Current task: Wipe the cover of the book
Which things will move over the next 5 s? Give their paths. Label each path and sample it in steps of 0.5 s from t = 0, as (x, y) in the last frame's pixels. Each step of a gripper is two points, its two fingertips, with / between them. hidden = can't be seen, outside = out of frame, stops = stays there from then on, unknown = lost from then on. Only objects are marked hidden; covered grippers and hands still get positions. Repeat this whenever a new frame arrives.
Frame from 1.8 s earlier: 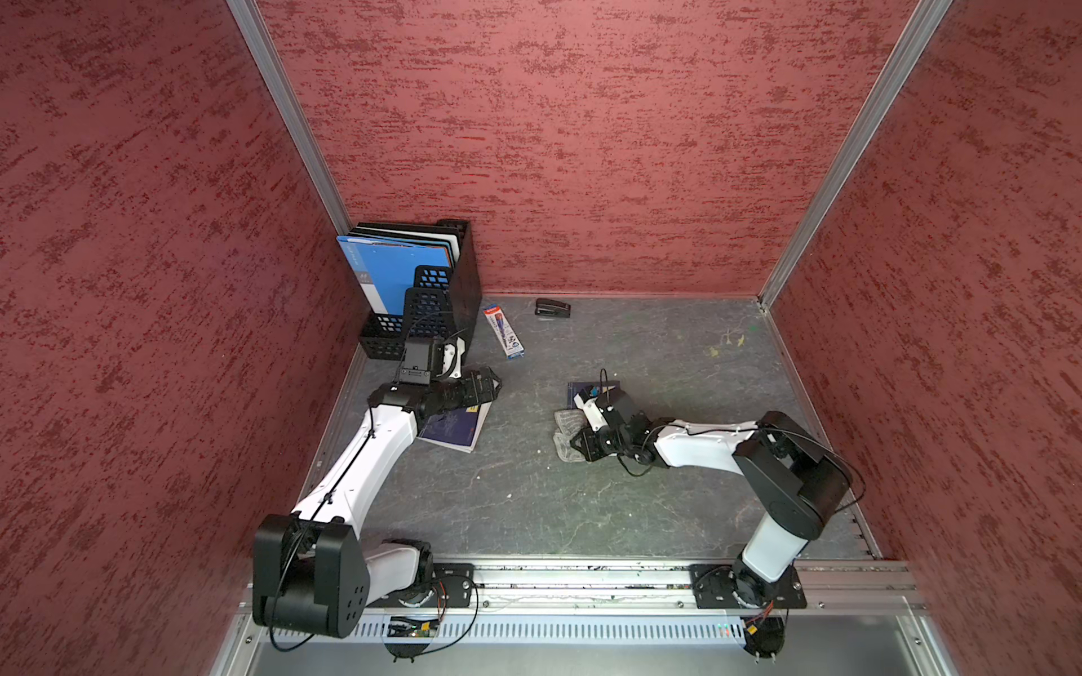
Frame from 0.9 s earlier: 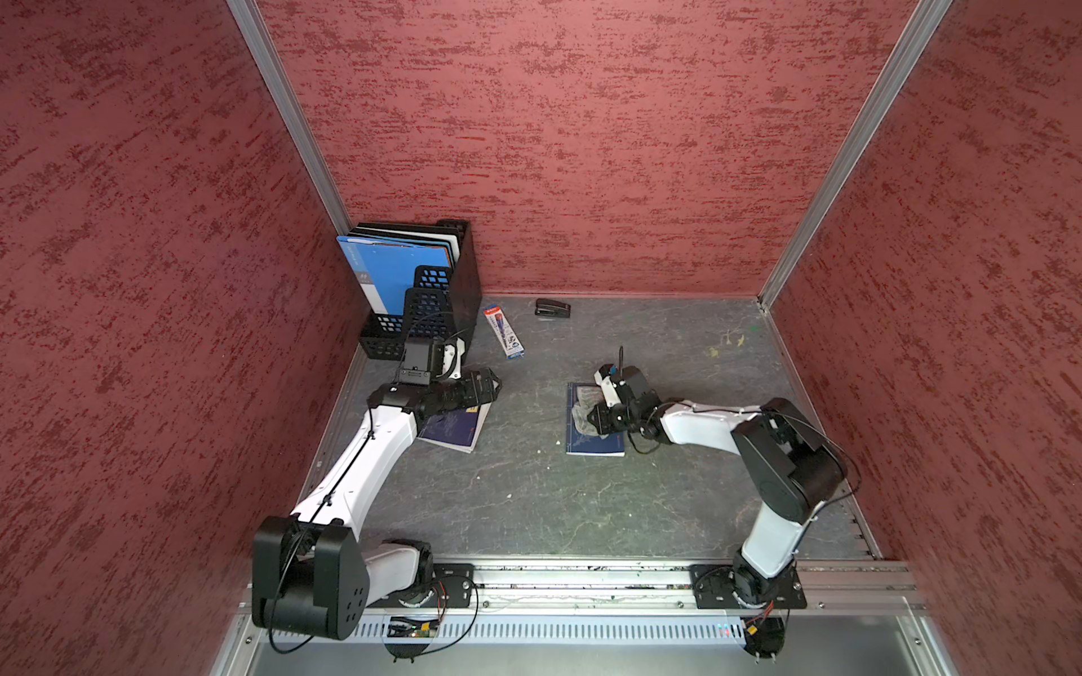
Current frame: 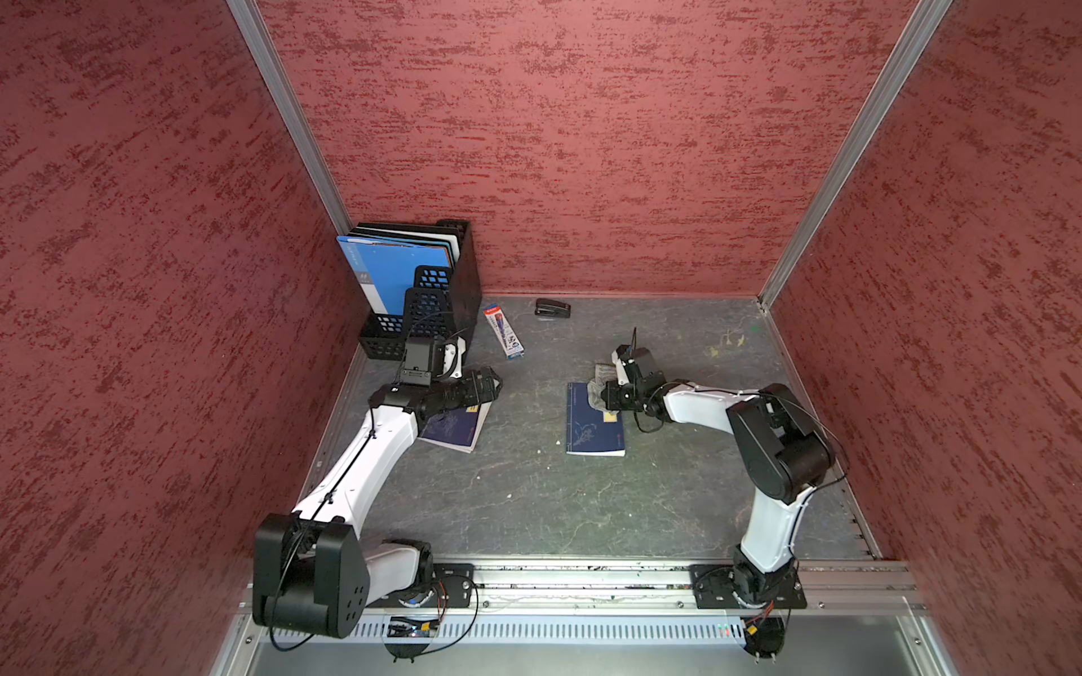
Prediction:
grey cloth: (607, 389) (614, 422) (606, 408) (606, 390) (608, 413) (588, 394) (578, 419) (574, 392) (584, 399) (600, 424) (631, 414)
robot's left gripper: (466, 392)/(502, 383) (469, 387)/(504, 378) (470, 388)/(505, 379) (470, 390)/(505, 381) (470, 390)/(505, 382) (471, 393)/(506, 384) (472, 392)/(507, 383) (472, 394)/(507, 385) (472, 394)/(508, 386) (476, 398)/(511, 390) (502, 397)/(537, 394)
robot's right gripper: (604, 396)/(610, 396) (612, 441)/(618, 441) (602, 419)/(608, 419) (605, 392)/(610, 392) (607, 428)/(613, 427) (579, 392)/(585, 391) (578, 435)/(584, 433) (567, 400)/(573, 399) (573, 391)/(578, 390) (598, 433)/(604, 432) (649, 411)/(661, 414)

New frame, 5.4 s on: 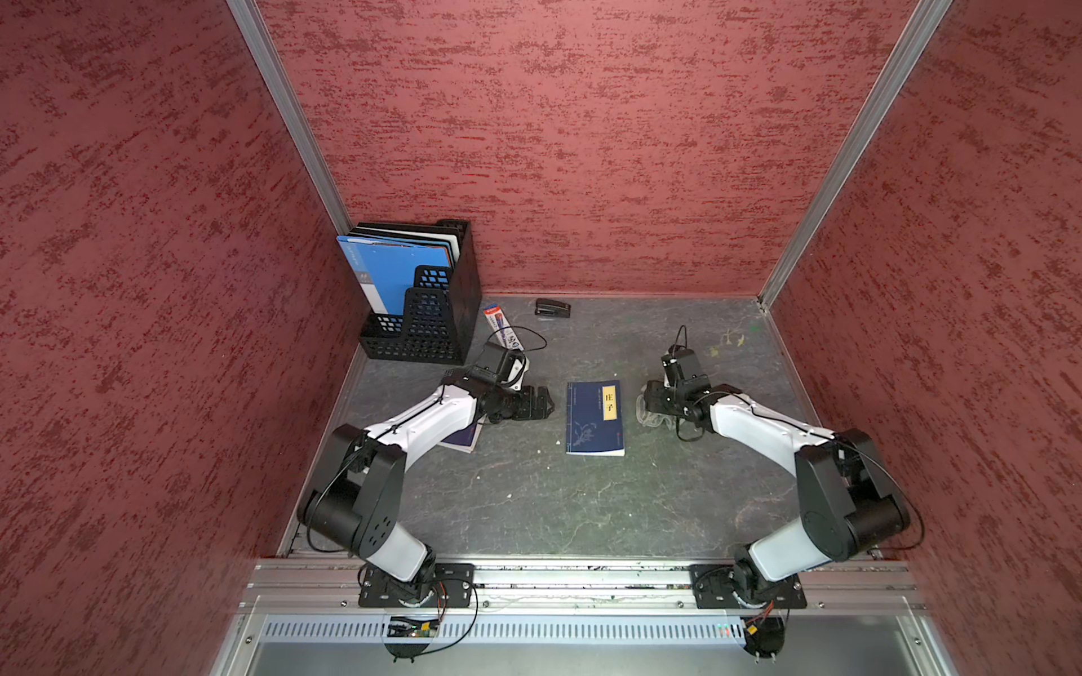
blue book with yellow label: (595, 417) (595, 417) (595, 417) (595, 417) (596, 415) (597, 411) (590, 409) (548, 395) (488, 384) (468, 406) (468, 406)
robot's left gripper: (518, 411)/(553, 408) (543, 416)/(575, 414) (555, 421)/(580, 418) (569, 424)/(587, 420) (573, 418)/(582, 415) (576, 411)/(587, 407) (582, 409)/(584, 408) (533, 387)/(535, 386) (445, 387)/(447, 385) (446, 409)/(449, 407) (445, 411)/(447, 410)
robot's right gripper: (645, 396)/(669, 398) (619, 409)/(640, 410) (616, 428)/(629, 429) (615, 428)/(623, 428) (614, 427)/(622, 428) (614, 424)/(622, 425) (611, 423)/(622, 423) (606, 403)/(628, 402) (601, 408)/(624, 404) (591, 404)/(613, 399) (589, 404)/(611, 400)

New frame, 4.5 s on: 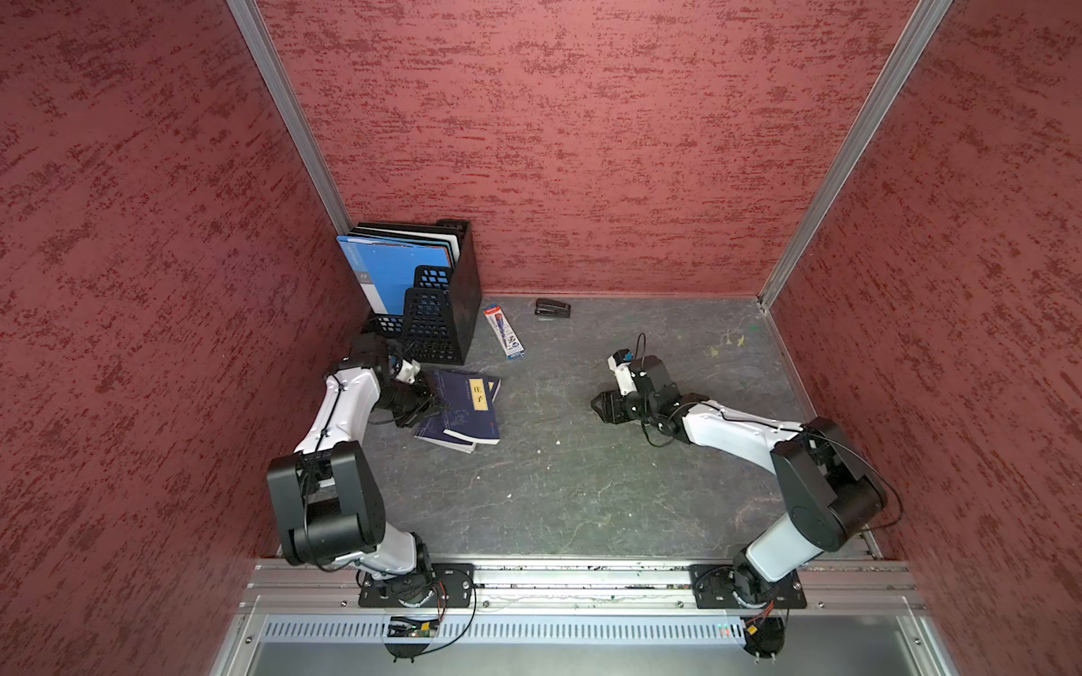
robot's left gripper: (446, 409)/(449, 407) (445, 411)/(447, 410) (443, 408)/(446, 408) (442, 404)/(445, 404) (442, 402)/(445, 403) (428, 402)/(446, 405) (438, 391)/(474, 394) (463, 414)/(498, 417) (451, 423)/(487, 427) stops

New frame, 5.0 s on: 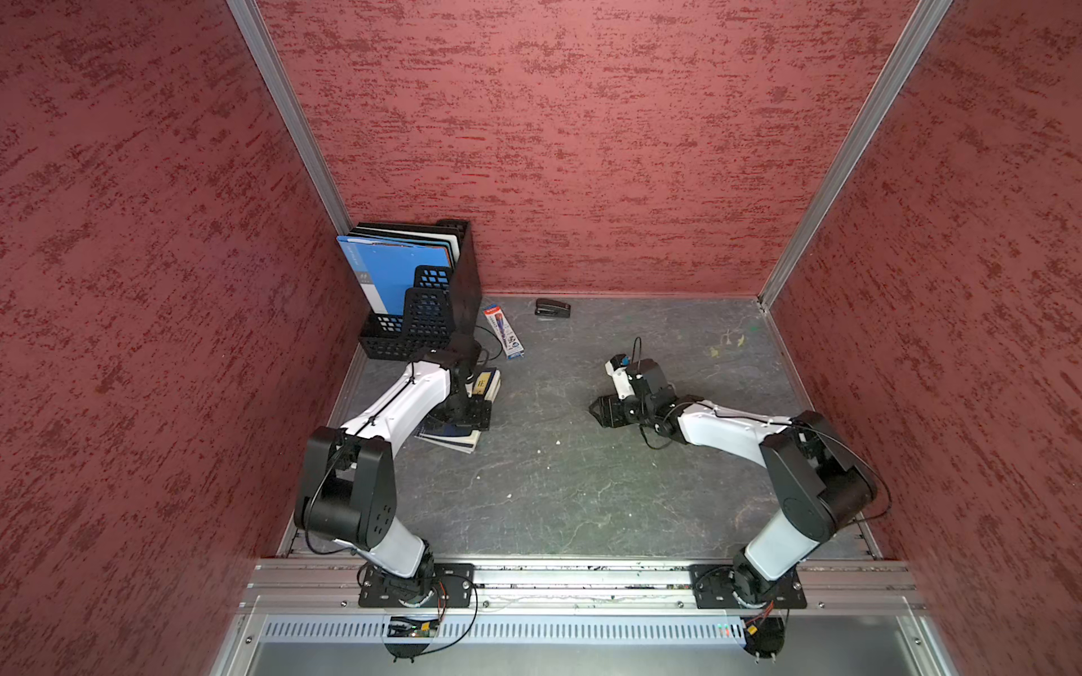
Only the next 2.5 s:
robot's left gripper: (444, 428)/(482, 429) (439, 385)/(476, 377) (409, 380)/(445, 369) (411, 383)/(447, 373) (420, 374)/(458, 370) (428, 380)/(466, 379)
robot's right gripper: (589, 409)/(612, 404) (623, 361)/(654, 357) (697, 364)/(738, 369) (709, 371)/(750, 380) stops

